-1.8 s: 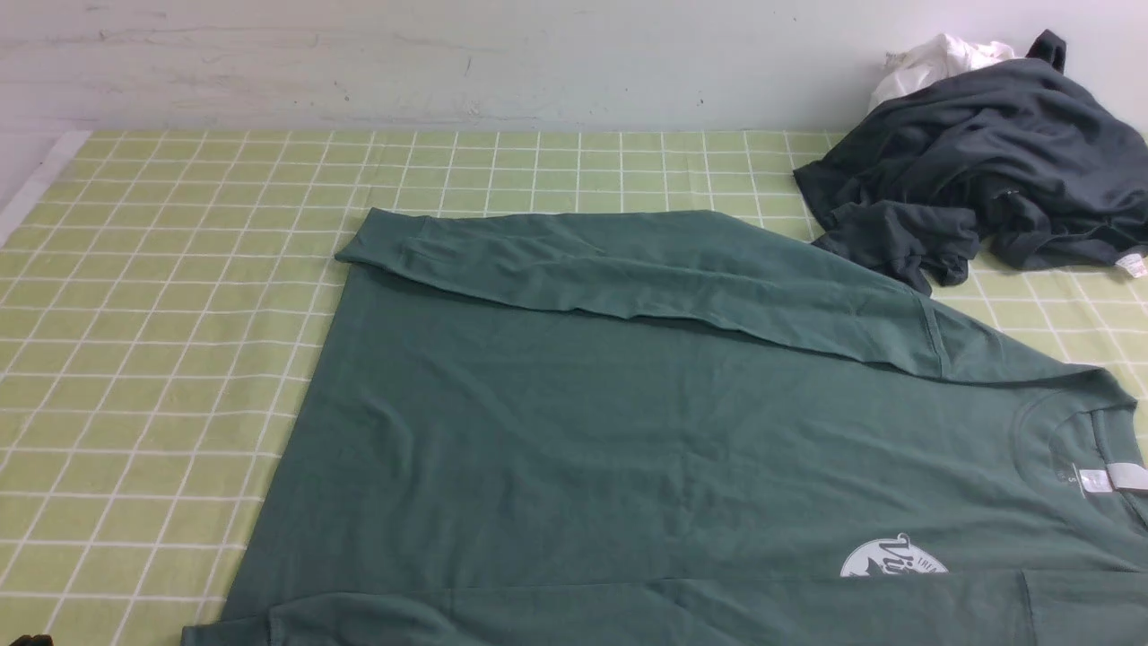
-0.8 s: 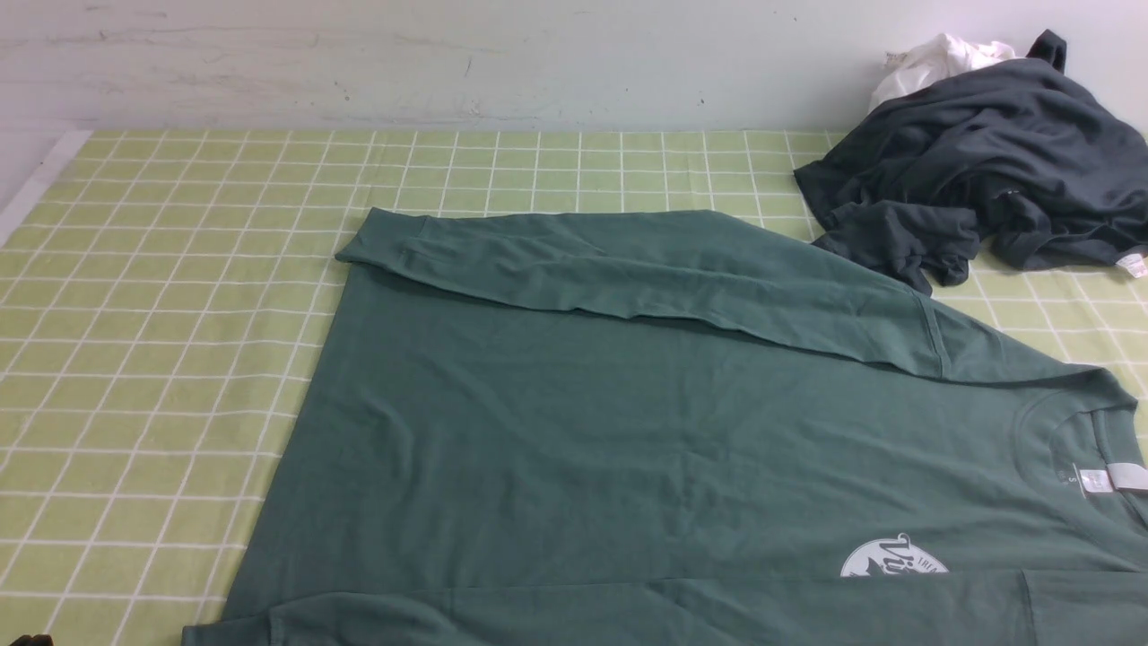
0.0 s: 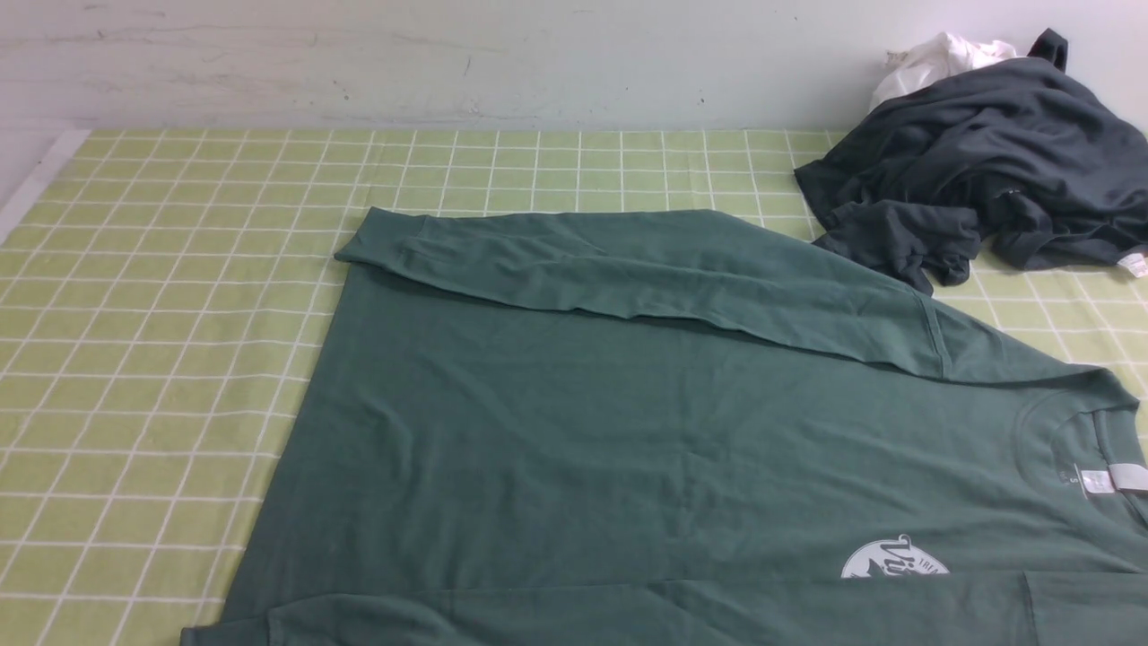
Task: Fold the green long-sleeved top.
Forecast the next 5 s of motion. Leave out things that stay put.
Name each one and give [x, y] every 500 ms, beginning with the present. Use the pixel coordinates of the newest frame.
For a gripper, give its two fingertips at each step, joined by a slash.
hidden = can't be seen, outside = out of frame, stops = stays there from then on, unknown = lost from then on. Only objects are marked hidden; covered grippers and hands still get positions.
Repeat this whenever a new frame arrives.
robot's left gripper: outside outside [155, 547]/[159, 547] outside [144, 640]/[219, 634] [200, 615]/[202, 615] [209, 378]/[210, 378] [278, 290]/[296, 291] [325, 239]/[367, 230] [365, 220]/[367, 219] [271, 267]/[274, 268]
robot's right gripper: outside outside [983, 481]/[984, 480] [847, 528]/[847, 528] [834, 529]/[834, 528] [834, 529]/[834, 528] [833, 527]/[834, 527] [832, 518]/[832, 518] [830, 504]/[831, 504] [830, 500]/[830, 500] [855, 550]/[856, 549]

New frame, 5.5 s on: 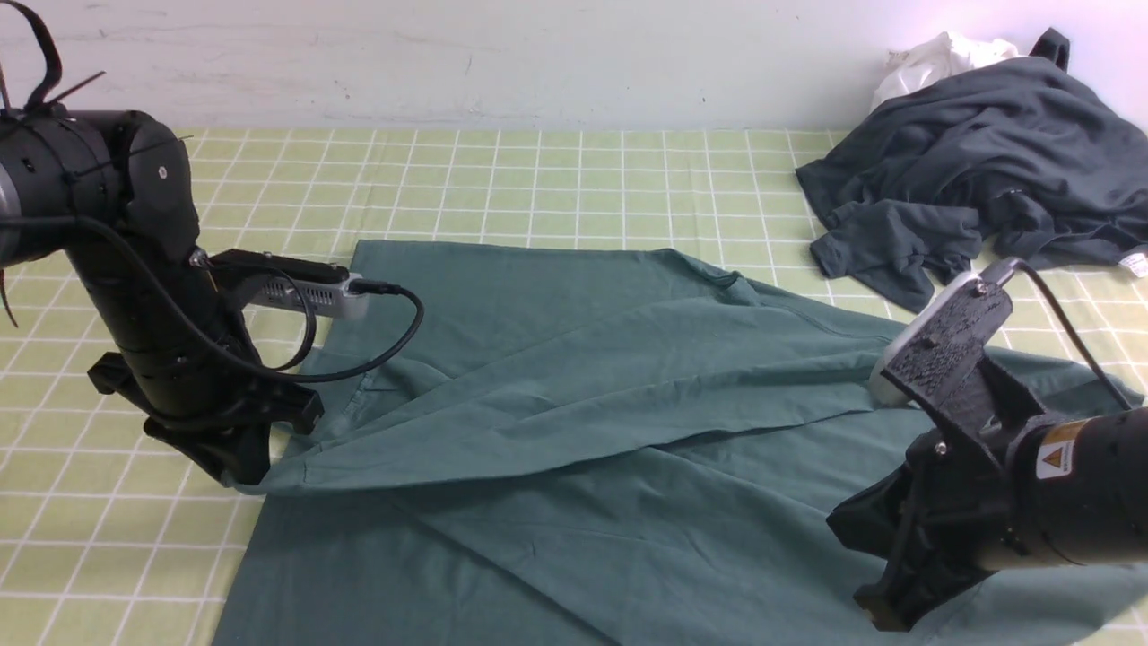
green long-sleeved top: [664, 468] [664, 468] [664, 468] [664, 468] [664, 468] [664, 468] [664, 468] [667, 467] [670, 448] [668, 375] [691, 365]
robot's left gripper: [228, 470]/[246, 474] [209, 629]/outside outside outside outside outside outside outside [237, 514]/[237, 514] [349, 202]/[349, 202] [383, 226]/[384, 226]
robot's right gripper: [847, 527]/[847, 526] [846, 537]/[847, 537] [842, 548]/[842, 548] [842, 550]/[842, 549] [841, 550]/[841, 549] [846, 507]/[846, 506] outside/[959, 629] outside/[948, 641] [981, 600]/[980, 596] [911, 304]/[912, 301] [893, 294]/[902, 280]

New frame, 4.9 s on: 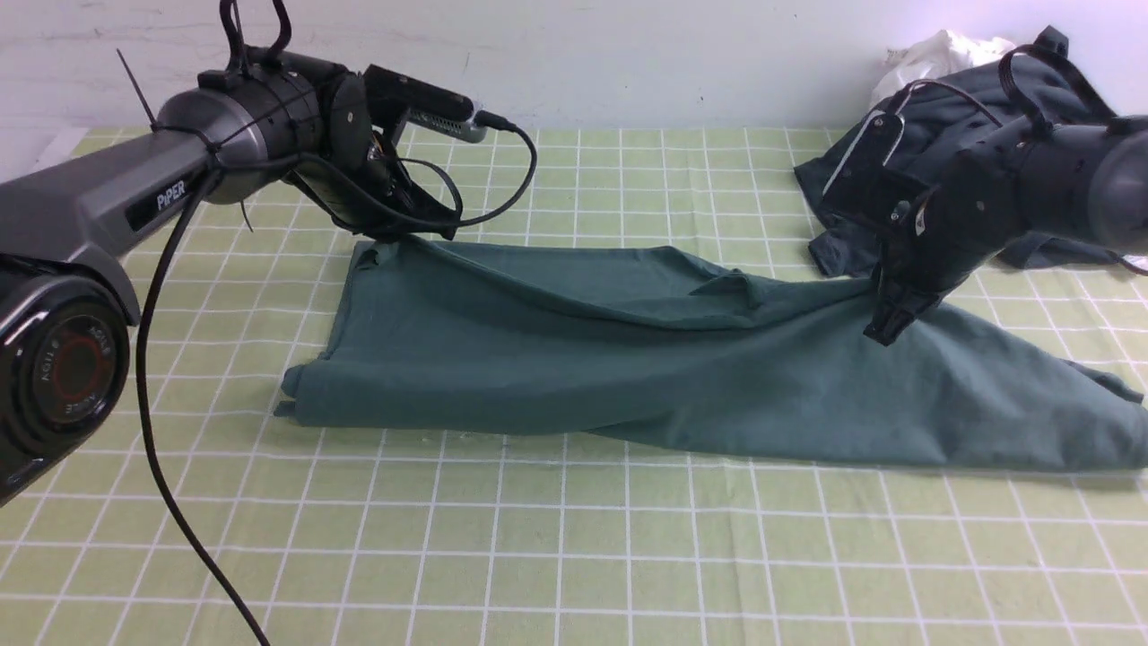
green long-sleeved top: [691, 366] [691, 363] [691, 361] [691, 361] [691, 361] [695, 359] [700, 358] [706, 356] [720, 352] [734, 348] [704, 334]
robot's left gripper: [393, 225]/[393, 225] [332, 161]/[374, 169] [360, 193]/[381, 199] [397, 284]/[398, 285] [428, 367]/[429, 367] [382, 356]/[383, 357] [408, 298]/[409, 298] [392, 409]/[393, 410] [318, 198]/[319, 198] [168, 423]/[170, 424] [157, 463]/[158, 463]
robot's right gripper: [894, 294]/[898, 286] [886, 299]/[918, 273] [736, 329]/[737, 329] [709, 197]/[713, 196] [912, 383]/[920, 379] [1076, 411]/[1087, 411] outside [1133, 401]/outside [1142, 396]/outside [1146, 401]/outside [921, 122]/[924, 123]

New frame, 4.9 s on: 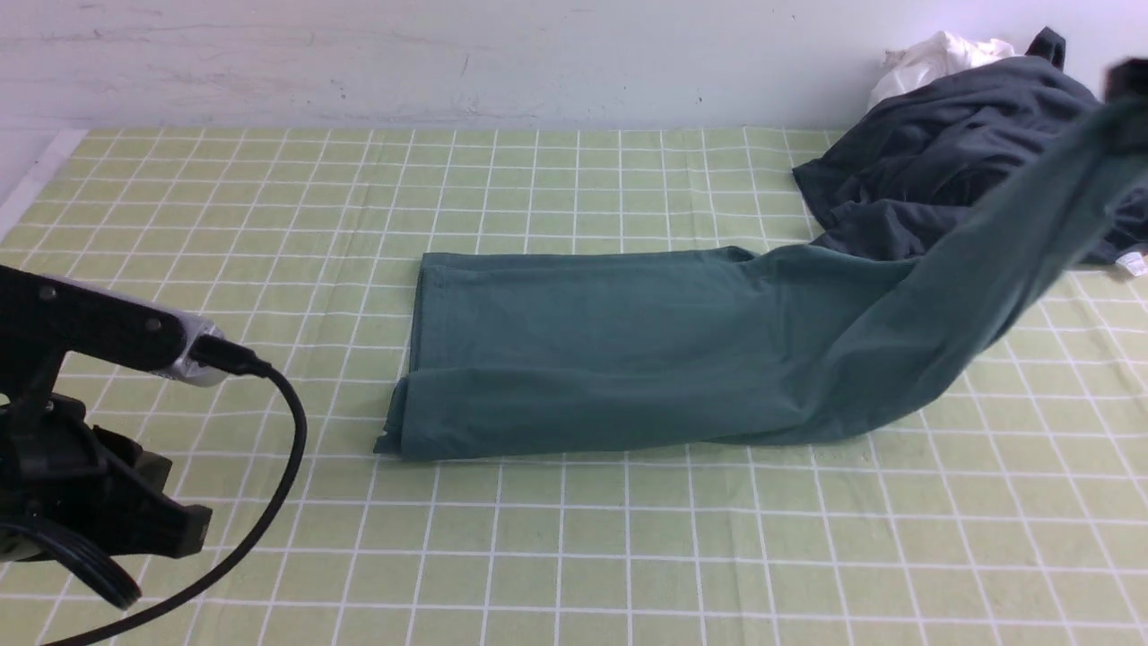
green long-sleeved top: [744, 330] [627, 346] [606, 353] stops
robot's left gripper: [146, 473]/[148, 474] [162, 464]/[164, 465] [163, 467]/[165, 467] [101, 392]/[103, 393] outside outside outside outside outside outside outside
robot's right gripper: [1108, 148]/[1112, 149] [529, 228]/[535, 227] [453, 282]/[488, 267] [429, 350]/[430, 350] outside [981, 315]/[982, 315] outside outside outside stops

